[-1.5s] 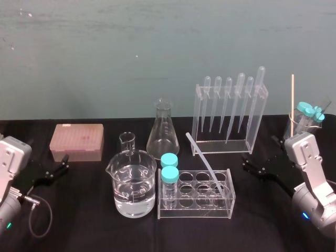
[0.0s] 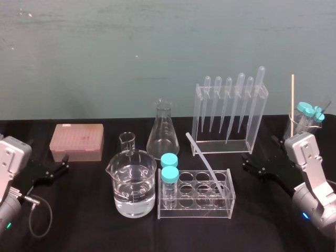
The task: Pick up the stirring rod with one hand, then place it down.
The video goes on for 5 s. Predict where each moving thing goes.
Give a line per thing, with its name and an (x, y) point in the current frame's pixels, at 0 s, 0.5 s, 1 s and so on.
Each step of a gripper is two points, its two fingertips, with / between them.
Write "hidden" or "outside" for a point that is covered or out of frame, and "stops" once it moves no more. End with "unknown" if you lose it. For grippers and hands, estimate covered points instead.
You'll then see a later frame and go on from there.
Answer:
robot's right gripper: (244, 154)/(272, 139) (244, 154)/(272, 139) (246, 126)/(280, 108) (209, 137)/(240, 112) (186, 151)/(211, 128) (178, 155)/(201, 132) (178, 153)/(200, 131) (178, 154)/(200, 131) (179, 151)/(198, 132) (185, 146)/(193, 138) (190, 144)/(192, 142)

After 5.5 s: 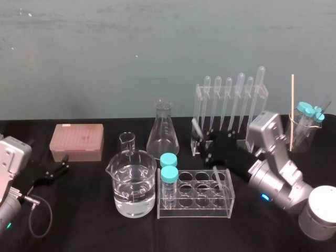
translucent white stirring rod: (208, 155) (226, 111) (235, 117) (234, 116) (233, 116) (233, 116) (233, 116) (233, 116) (233, 116) (236, 117) (237, 118)
robot's right gripper: (194, 133)/(196, 131) (221, 79)/(224, 78) (229, 93)/(232, 91) stops

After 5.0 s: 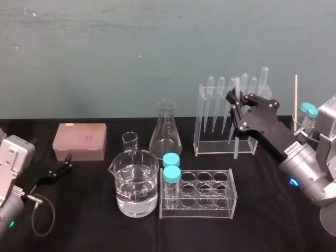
translucent white stirring rod: (237, 118) (225, 130) (216, 142) (208, 151) (208, 154) (208, 156) (207, 163) stops
robot's right gripper: (227, 93)/(229, 91) (213, 106)/(215, 104) (200, 120)/(202, 118) (196, 131)/(198, 129) (196, 136)/(198, 133) (196, 135)/(198, 133) (189, 139)/(201, 127) (185, 144)/(205, 122) (226, 106)/(255, 91) (242, 136)/(270, 124) (241, 134)/(269, 122)

